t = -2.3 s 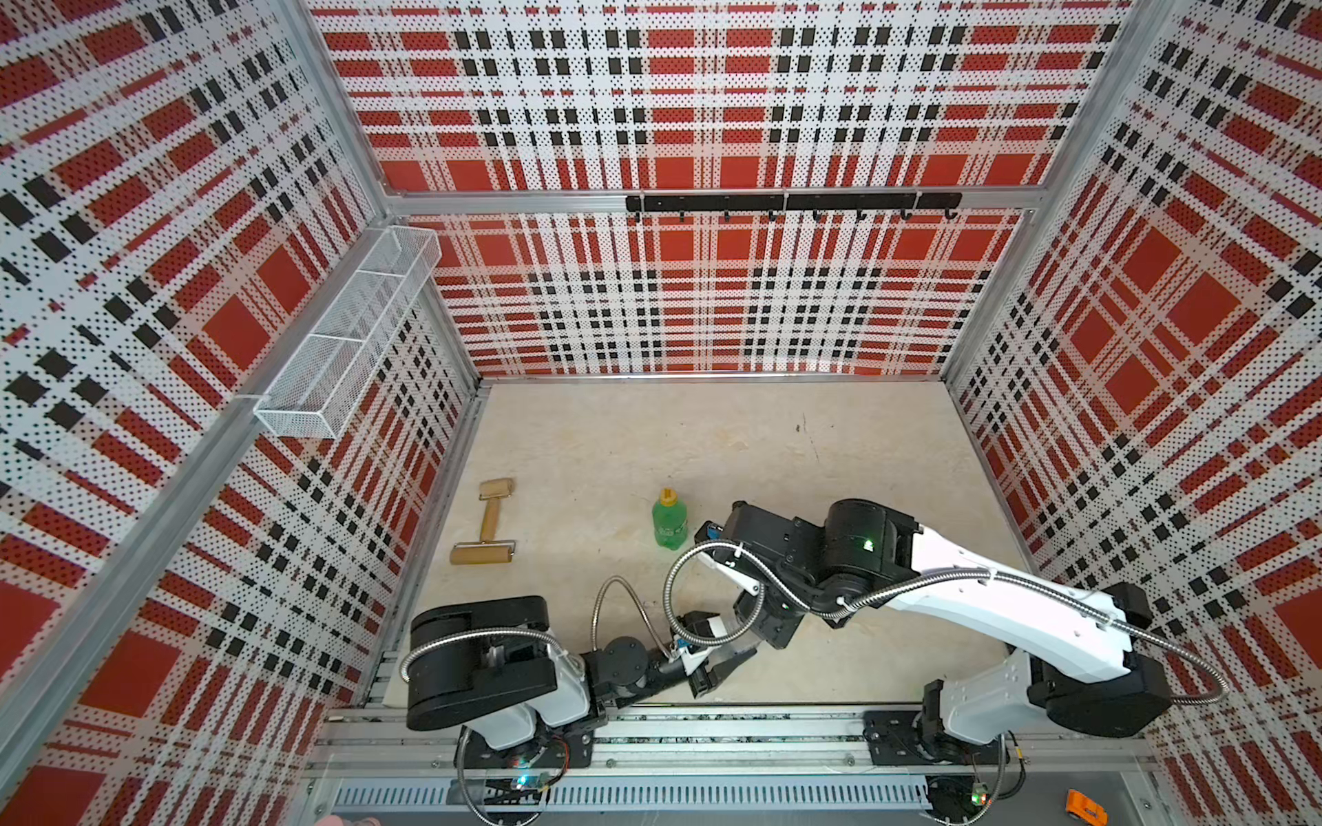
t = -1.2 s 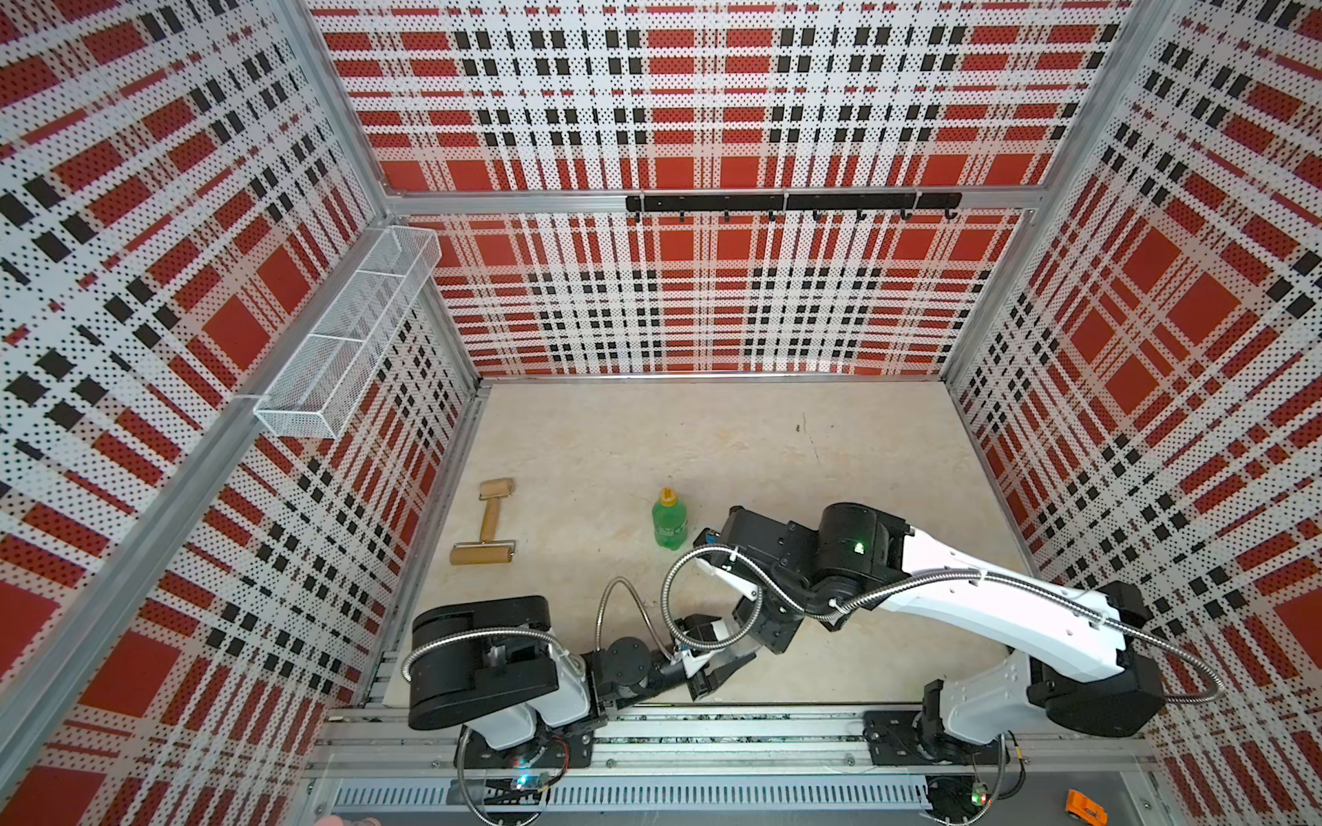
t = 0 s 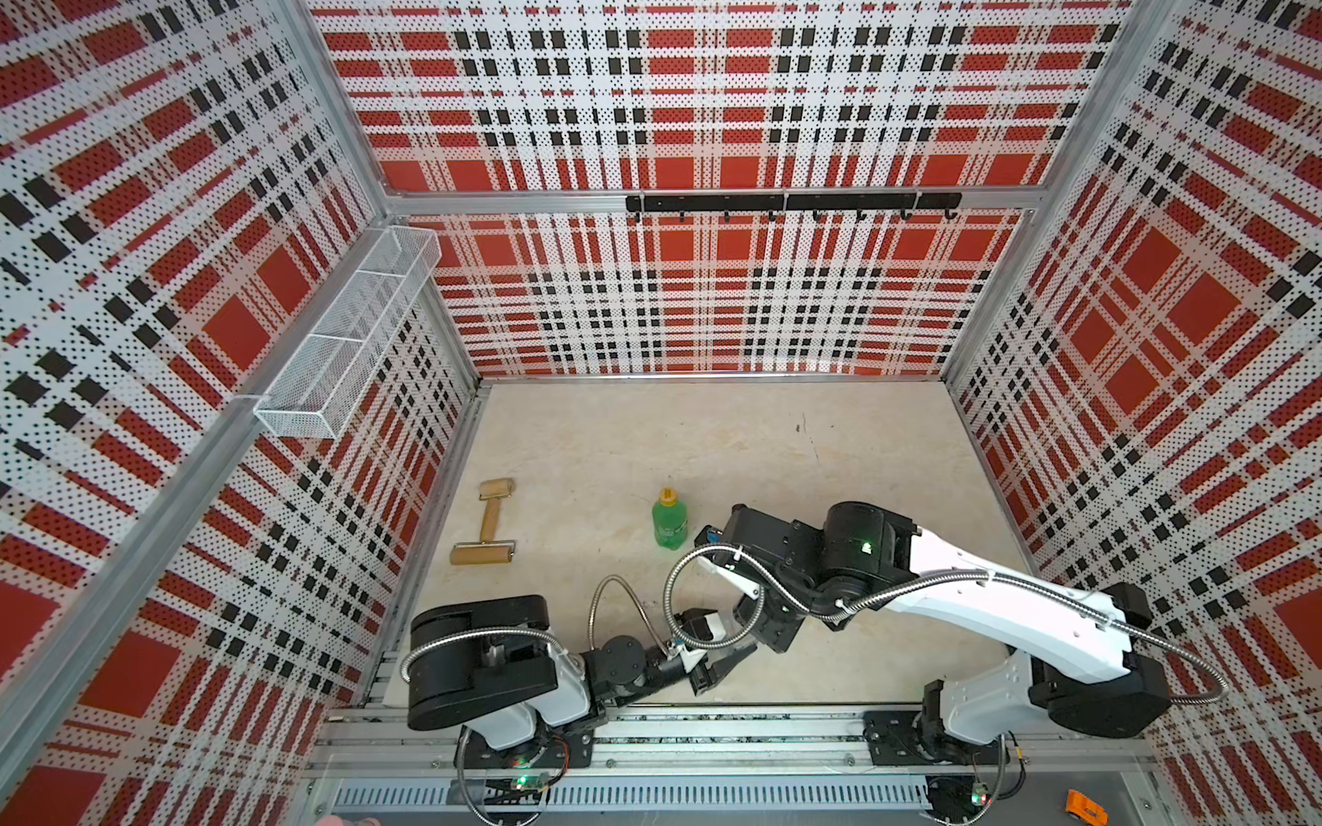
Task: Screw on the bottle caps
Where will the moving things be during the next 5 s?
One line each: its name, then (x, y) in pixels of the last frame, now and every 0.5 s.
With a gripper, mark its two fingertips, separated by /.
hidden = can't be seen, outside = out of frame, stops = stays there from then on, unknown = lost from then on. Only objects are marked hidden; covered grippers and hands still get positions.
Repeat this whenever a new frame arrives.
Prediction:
robot's left gripper: (739, 612)/(755, 647) (740, 612)/(756, 647) (742, 612)/(758, 647) (742, 612)/(758, 647) (742, 612)/(758, 647) (741, 609)/(757, 644) (740, 605)/(757, 640) (726, 596)/(744, 631) stops
robot's right gripper: (746, 625)/(758, 605) (746, 625)/(759, 604) (743, 622)/(757, 601) (743, 623)/(758, 600) (744, 621)/(758, 600) (747, 611)/(760, 593) (782, 562)/(797, 550) (795, 593)/(810, 588) (797, 642)/(812, 638) (792, 640)/(811, 636) (792, 632)/(815, 627)

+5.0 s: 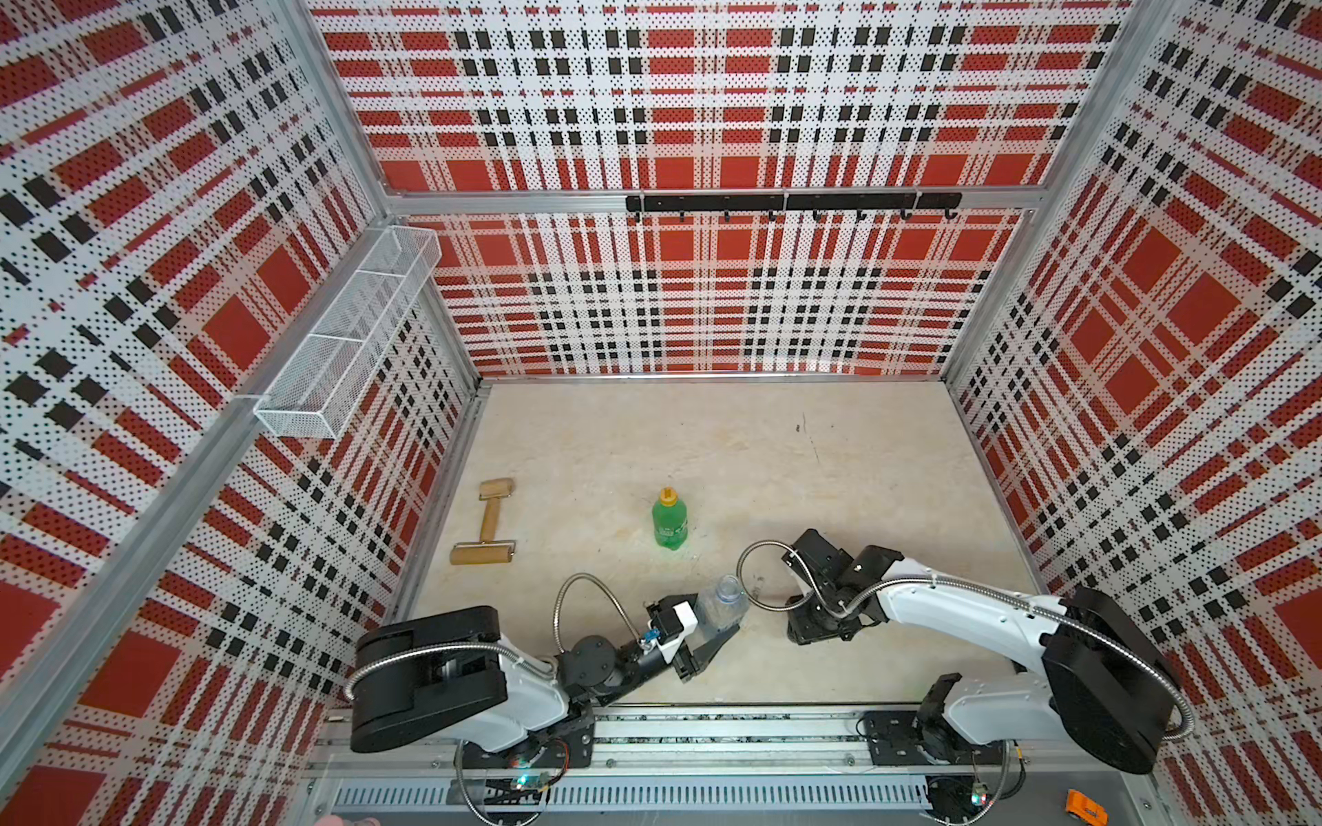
clear plastic bottle: (719, 609) (721, 608) (721, 607) (721, 608) (722, 611) (723, 614) (729, 610) (744, 597) (789, 558) stops
robot's right gripper: (792, 632)/(815, 627) (800, 623)/(818, 621) (814, 634)/(824, 634) (799, 620)/(815, 620) (774, 548)/(798, 533) (735, 589)/(756, 564) (728, 593)/(746, 572) (745, 575)/(760, 562) (786, 535)/(803, 529) (781, 533)/(798, 528) (774, 538)/(813, 525)

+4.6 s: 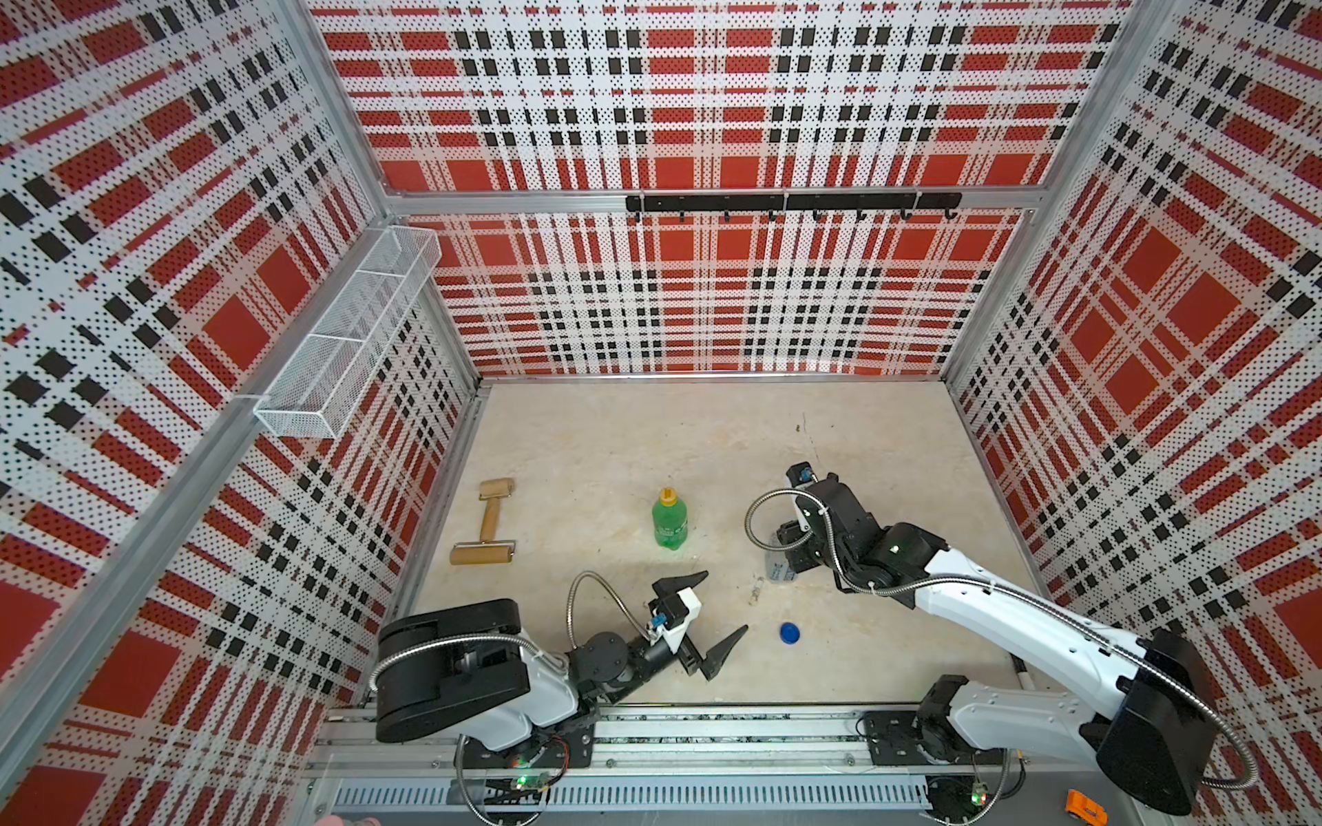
robot's left gripper: (706, 573)/(744, 624) (705, 570)/(743, 619) (698, 562)/(736, 606) (713, 571)/(748, 617) (734, 590)/(765, 642) (712, 582)/(746, 630) (705, 582)/(740, 628) (760, 599)/(787, 654) (784, 612)/(805, 662) (789, 612)/(804, 648) (789, 616)/(802, 649)
robot's right gripper: (779, 534)/(800, 527) (774, 532)/(814, 518) (800, 590)/(828, 585) (796, 624)/(821, 625) (794, 608)/(824, 607) (783, 645)/(816, 636) (781, 634)/(812, 625) (801, 578)/(840, 575) (823, 557)/(866, 552) stops

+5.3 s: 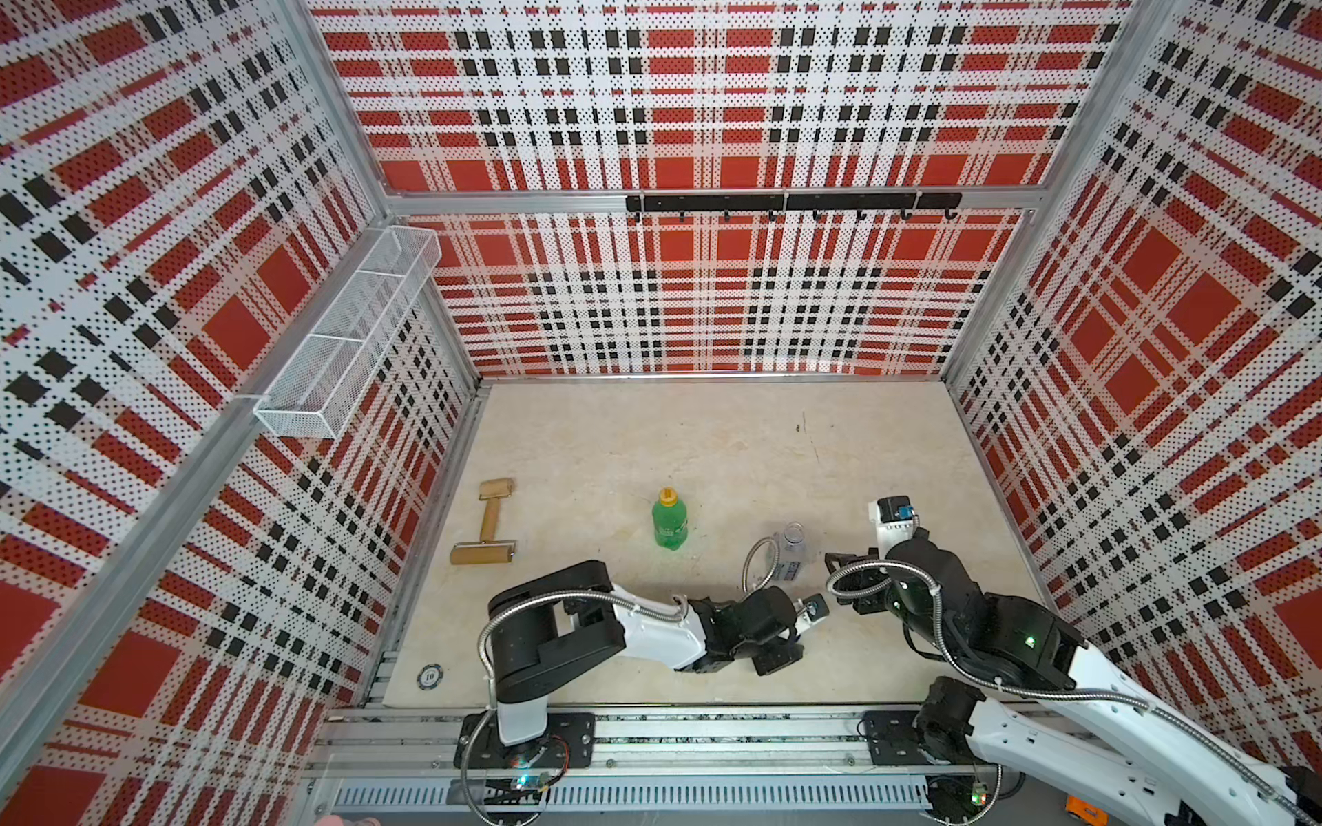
blue bottle cap: hidden hidden hidden (787, 630) (787, 630) (787, 630) (785, 630) (772, 622) (750, 623) (727, 636) (721, 640)
robot's left gripper: (786, 616)/(799, 649) (784, 614)/(796, 643) (780, 618)/(790, 642) (770, 611)/(784, 643) (781, 613)/(795, 643) (784, 617)/(796, 643) (785, 619)/(794, 640) (770, 612)/(781, 634) (753, 580)/(768, 606) (710, 578)/(742, 612) (702, 627)/(735, 660)
robot's right gripper: (827, 556)/(870, 551) (828, 556)/(871, 551) (827, 556)/(873, 551) (829, 553)/(882, 548) (828, 554)/(881, 548) (830, 553)/(883, 548) (831, 554)/(884, 549) (831, 556)/(884, 550) (797, 580)/(827, 564) (775, 604)/(811, 595) (774, 594)/(814, 581)

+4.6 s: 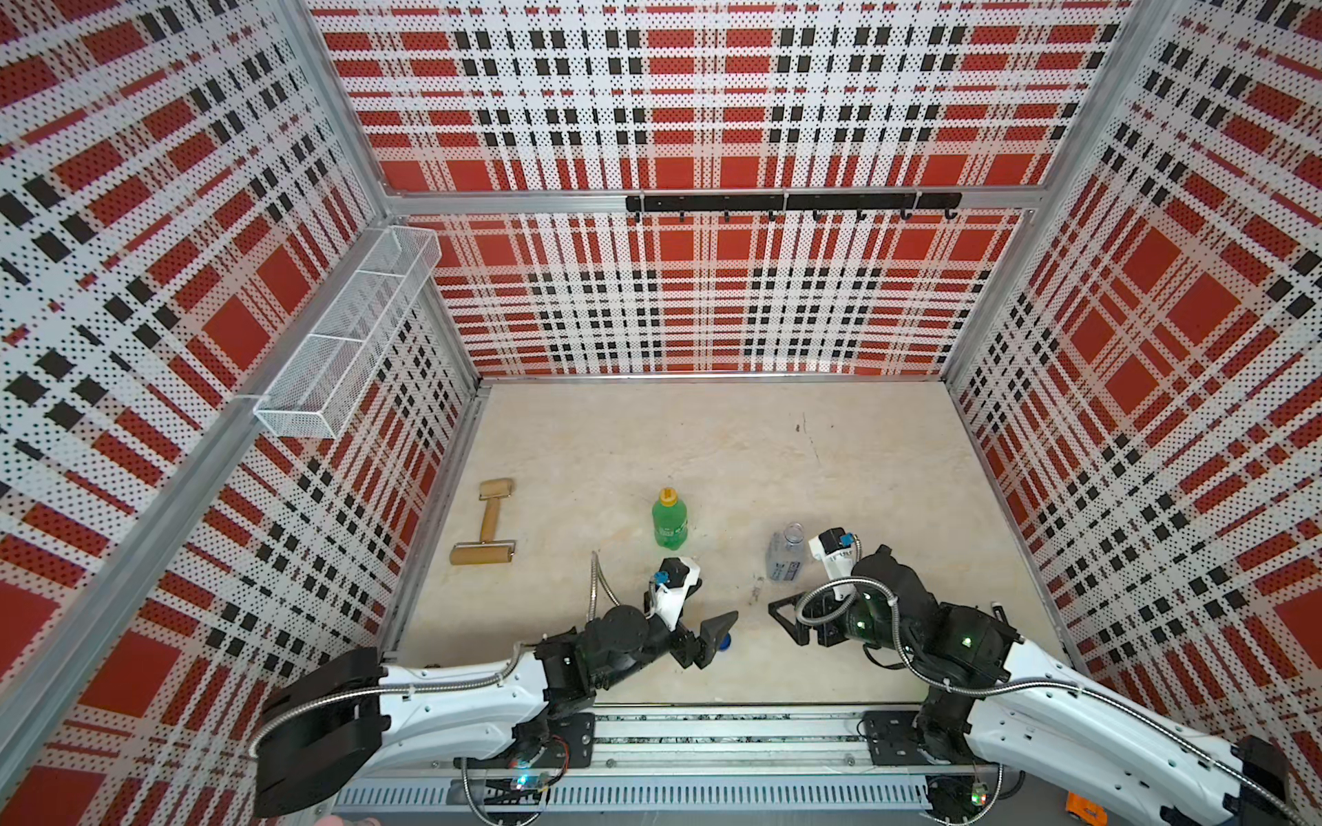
robot's left gripper: (701, 581)/(736, 614) (708, 631)/(739, 663) (718, 630)/(739, 650) (716, 635)/(731, 649) (717, 638)/(730, 652) (722, 626)/(738, 642) (728, 630)/(744, 645) (701, 600)/(729, 619) (637, 543)/(683, 550) (592, 512)/(632, 505) (608, 512)/(615, 512)
robot's right gripper: (770, 608)/(807, 598) (777, 593)/(816, 581) (783, 590)/(821, 578) (784, 589)/(822, 577) (784, 589)/(822, 578) (777, 602)/(811, 593) (766, 619)/(792, 626) (765, 643)/(792, 644) (737, 643)/(759, 636) (726, 638)/(743, 631) (727, 640)/(743, 633)

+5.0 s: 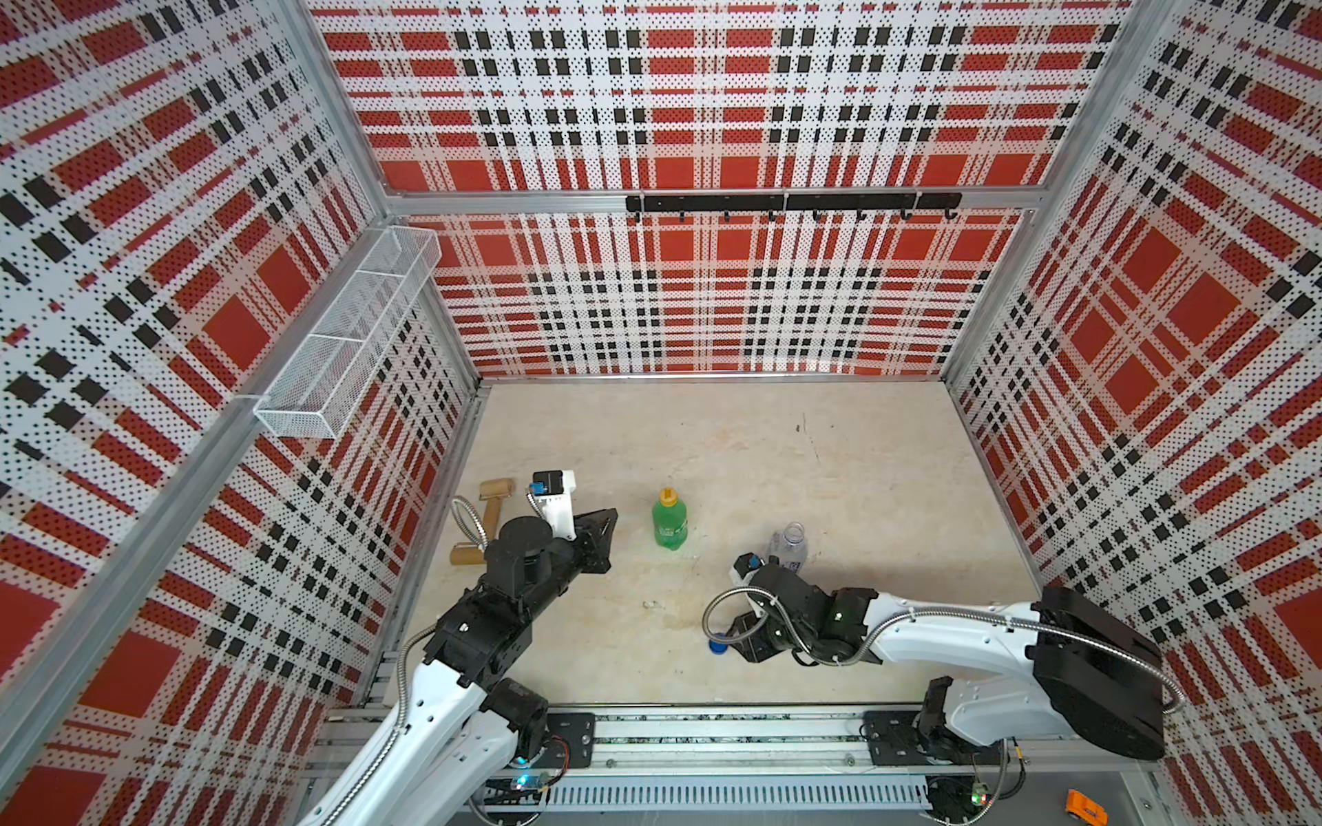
blue bottle cap: (717, 642) (717, 642) (717, 642) (718, 643) (724, 646) (724, 621) (730, 580) (729, 565) stops
robot's left gripper: (607, 512)/(615, 512) (612, 517)/(619, 517) (599, 519)/(632, 522) (596, 519)/(636, 523) (595, 519)/(638, 524) (622, 530)/(668, 547) (682, 565)/(703, 560) (714, 570)/(719, 557) (719, 563)/(719, 552) stops
robot's right gripper: (727, 640)/(743, 633) (726, 639)/(741, 632) (726, 641)/(742, 634) (725, 644)/(736, 638) (731, 642)/(733, 641) (731, 630)/(732, 629) (743, 564)/(744, 563) (737, 559)/(738, 558) (728, 562)/(729, 561) stops

